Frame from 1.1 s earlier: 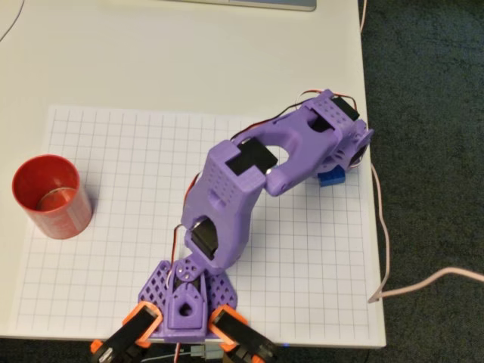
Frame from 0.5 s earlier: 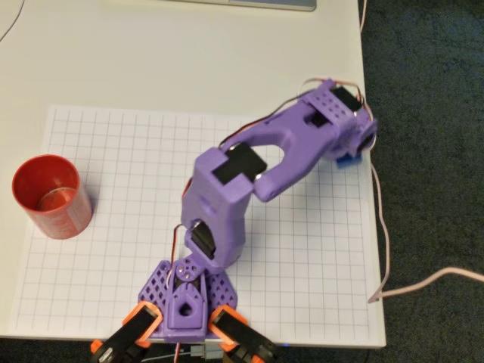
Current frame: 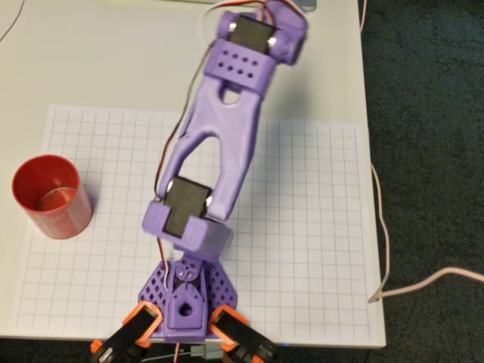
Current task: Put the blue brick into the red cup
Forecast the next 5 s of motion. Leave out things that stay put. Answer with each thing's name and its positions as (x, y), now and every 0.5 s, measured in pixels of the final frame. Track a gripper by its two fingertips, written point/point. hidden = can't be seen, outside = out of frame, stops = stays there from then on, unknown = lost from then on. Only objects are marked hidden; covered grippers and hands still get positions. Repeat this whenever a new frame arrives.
blue brick: hidden hidden (88, 123) hidden hidden (39, 187) (54, 198) stops
gripper: (276, 37)/(290, 19) (162, 74)/(167, 51) (83, 149)/(75, 122) (36, 188)/(21, 166) (31, 191)/(15, 170) (38, 160)/outside (33, 161)/(9, 121) (38, 144)/(38, 144) (192, 38)/(192, 38) (238, 46)/(238, 46) (194, 91)/(194, 91)

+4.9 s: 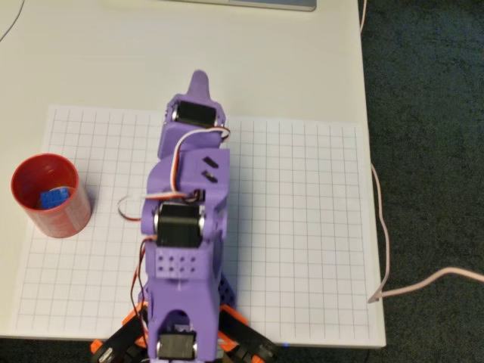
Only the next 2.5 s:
gripper: (196, 76)/(196, 76) (196, 161)/(196, 161) (195, 170)/(195, 170) stops

